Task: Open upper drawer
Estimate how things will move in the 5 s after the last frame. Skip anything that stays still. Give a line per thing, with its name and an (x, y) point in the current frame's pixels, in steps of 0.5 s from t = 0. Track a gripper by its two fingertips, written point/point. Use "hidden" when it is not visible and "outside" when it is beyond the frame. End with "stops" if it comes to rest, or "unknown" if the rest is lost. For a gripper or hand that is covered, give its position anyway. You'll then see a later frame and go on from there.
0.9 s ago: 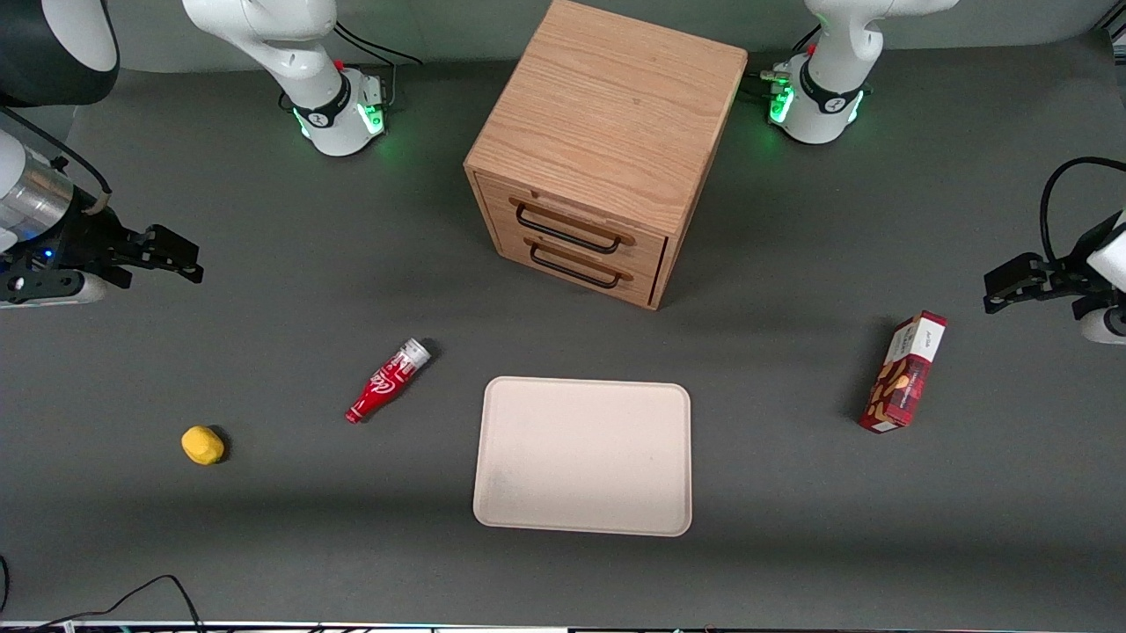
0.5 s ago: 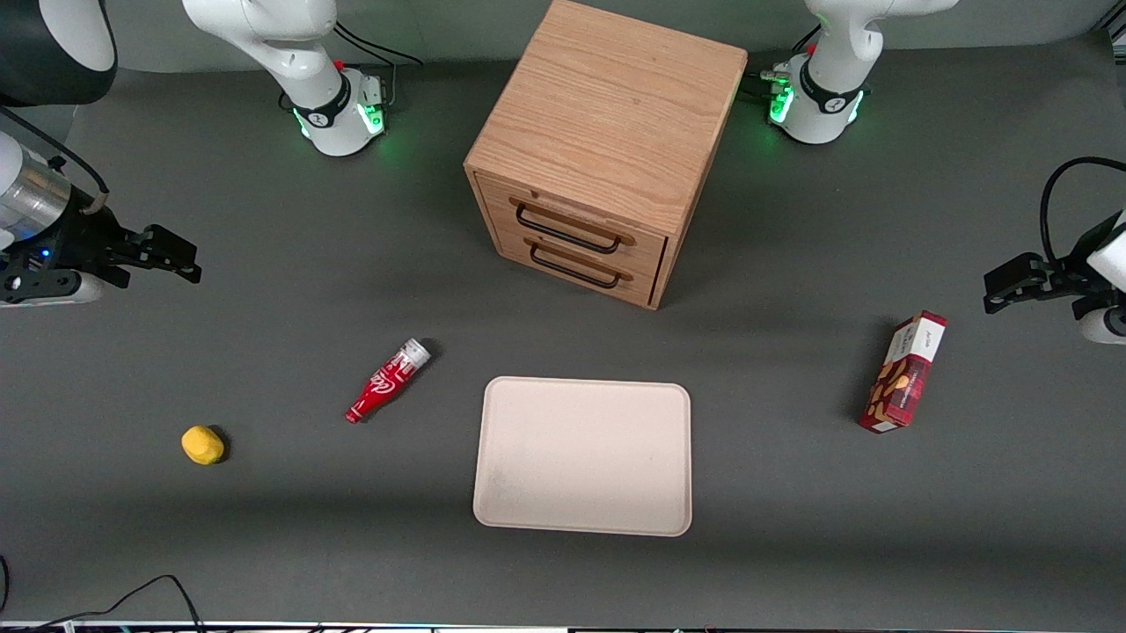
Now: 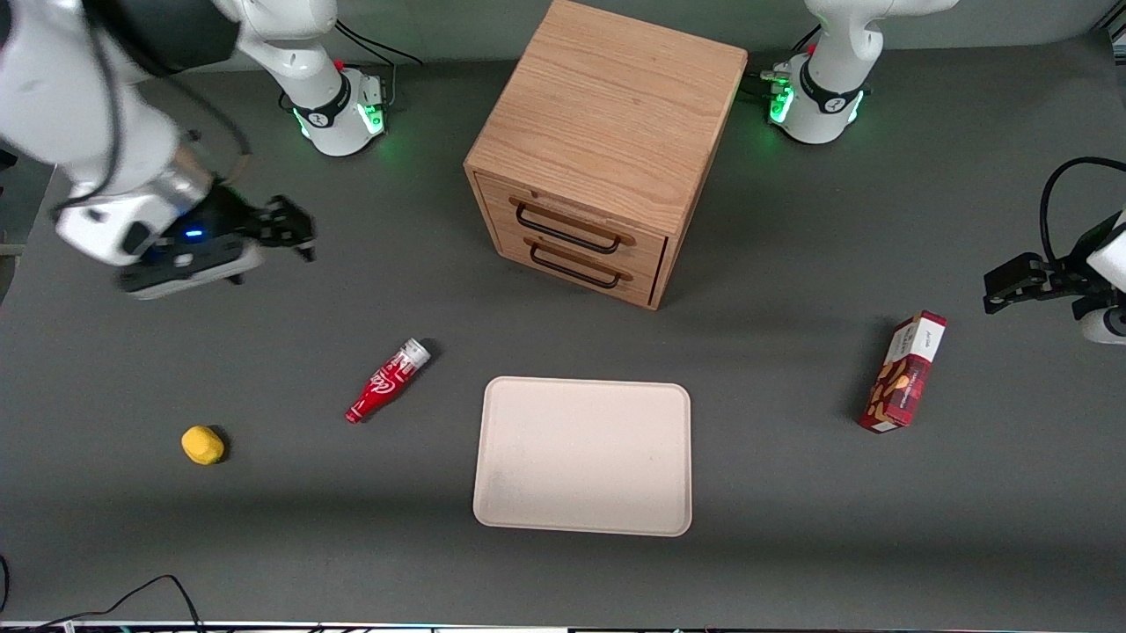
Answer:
upper wooden drawer with black handle: (600, 151) (600, 151) (600, 151) (600, 151) (600, 151) (587, 180) (573, 213) (562, 239) (551, 264) (540, 289) (538, 292)
gripper: (243, 278)/(309, 257) (416, 261)/(468, 220) (515, 266)/(551, 219) (530, 275)/(559, 226) (549, 288)/(574, 238) (528, 322)/(549, 271) (507, 359)/(530, 306) (488, 404)/(510, 349) (470, 434)/(495, 379) (464, 448)/(491, 393) (474, 446)/(504, 388)

